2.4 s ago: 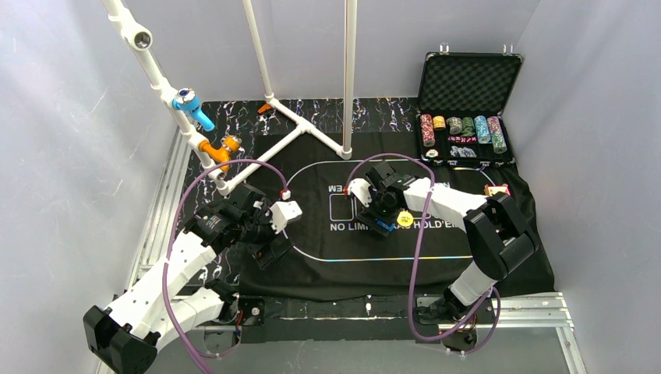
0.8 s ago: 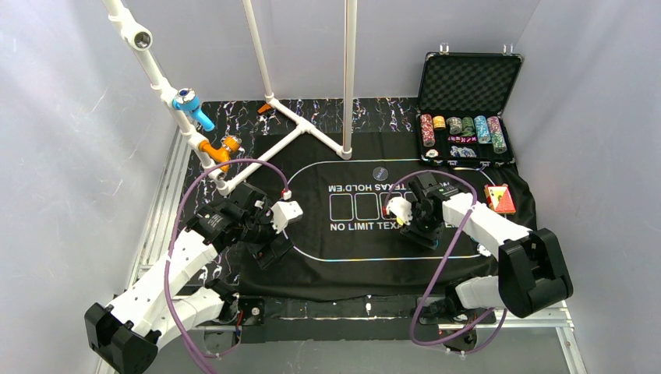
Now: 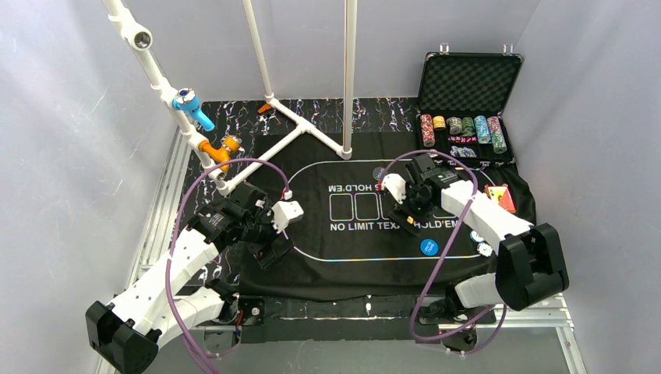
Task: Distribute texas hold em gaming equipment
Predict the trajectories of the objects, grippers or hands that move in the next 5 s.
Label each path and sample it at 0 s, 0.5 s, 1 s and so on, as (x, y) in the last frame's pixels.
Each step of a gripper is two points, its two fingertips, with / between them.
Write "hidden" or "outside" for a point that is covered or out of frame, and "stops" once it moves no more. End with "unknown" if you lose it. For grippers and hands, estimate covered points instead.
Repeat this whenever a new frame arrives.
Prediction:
yellow big blind button: (405, 219) (405, 219) (406, 221) (407, 221) hidden hidden hidden hidden (318, 244) stops
left gripper: (263, 268)/(291, 246) (263, 268)/(291, 246) (263, 268)/(291, 246) (261, 267)/(288, 244) (256, 267)/(281, 241) (251, 270)/(274, 243) (250, 270)/(273, 243) (251, 270)/(274, 243) (256, 268)/(280, 242) (263, 265)/(288, 241) (265, 264)/(292, 242)
right gripper: (410, 232)/(418, 220) (404, 228)/(413, 217) (402, 225)/(411, 216) (387, 224)/(395, 215) (356, 222)/(364, 212) (328, 242)/(334, 233) (317, 248)/(322, 239) (316, 250)/(321, 239) (329, 230)/(336, 219) (372, 201)/(382, 191) (430, 201)/(441, 194)

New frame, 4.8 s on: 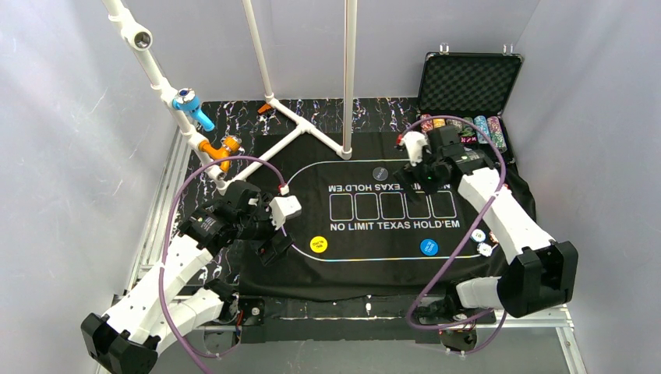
right gripper: (409, 192)/(419, 184) (460, 214)/(471, 209) (494, 232)/(505, 228) (494, 237)/(505, 233) (494, 238)/(504, 233) (494, 238)/(503, 233) (493, 235)/(502, 231) (473, 224)/(482, 219) (395, 211)/(404, 203) (370, 217)/(377, 208) (403, 213)/(413, 204)

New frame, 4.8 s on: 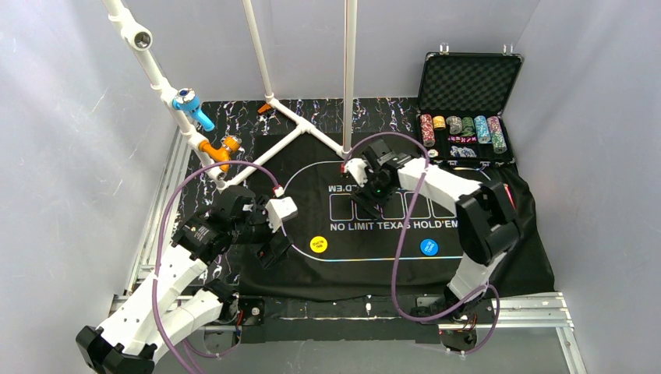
right gripper: (371, 218)/(380, 208) (464, 204)/(476, 198) (491, 232)/(502, 228) (493, 237)/(504, 233) (493, 239)/(504, 233) (492, 239)/(502, 233) (492, 239)/(501, 233) (489, 229)/(498, 224) (478, 207)/(487, 201) (410, 174)/(418, 168) (385, 166)/(393, 160)

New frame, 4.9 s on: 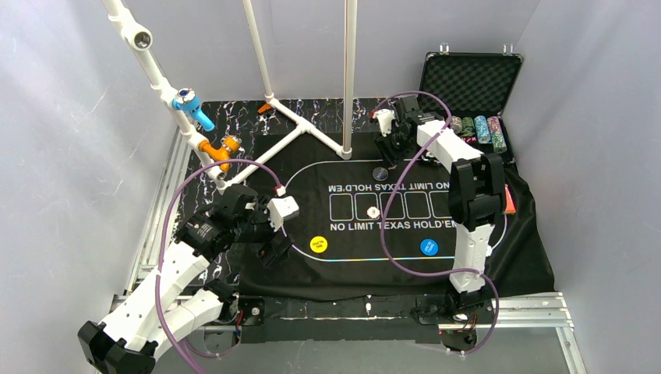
red and white poker chip: (373, 212) (373, 212) (373, 212) (373, 212) (373, 212) hidden hidden hidden hidden hidden (414, 257)
right gripper: (386, 166)/(395, 160) (377, 163)/(386, 157) (377, 163)/(387, 156) (372, 193)/(381, 183) (367, 219)/(376, 208) (369, 217)/(377, 208) (381, 218)/(388, 208) (396, 237)/(402, 228) (405, 252)/(410, 242) (410, 259)/(416, 250) (392, 236)/(398, 225)

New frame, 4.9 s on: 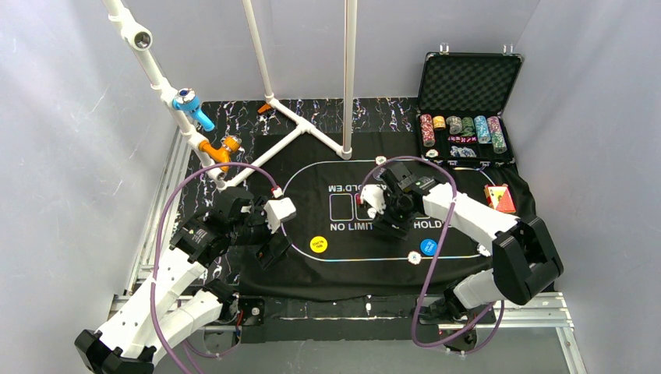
red and white poker chip: (374, 213) hidden hidden hidden hidden hidden hidden hidden hidden (329, 255) (329, 255)
left gripper: (264, 269)/(288, 244) (264, 269)/(288, 244) (264, 269)/(288, 244) (264, 269)/(288, 244) (264, 269)/(288, 244) (264, 265)/(287, 239) (263, 254)/(284, 227) (263, 253)/(284, 226) (263, 257)/(284, 229) (263, 262)/(285, 235) (267, 251)/(288, 223)
right gripper: (393, 238)/(400, 226) (379, 225)/(388, 214) (371, 218)/(380, 208) (370, 217)/(378, 208) (370, 217)/(377, 208) (360, 222)/(367, 213) (337, 243)/(344, 233) (330, 255)/(336, 245) (338, 244)/(345, 234) (353, 225)/(362, 214) (407, 198)/(418, 190)

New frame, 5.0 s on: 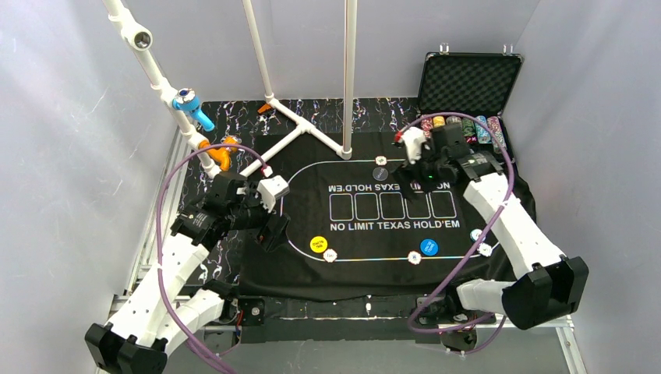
right gripper: (407, 198)/(418, 190) (466, 232)/(479, 227) (479, 250)/(491, 243) (480, 252)/(491, 245) (479, 252)/(490, 246) (480, 252)/(490, 246) (480, 252)/(490, 246) (474, 248)/(483, 242) (456, 236)/(465, 230) (437, 224)/(446, 218) (413, 211)/(423, 205)

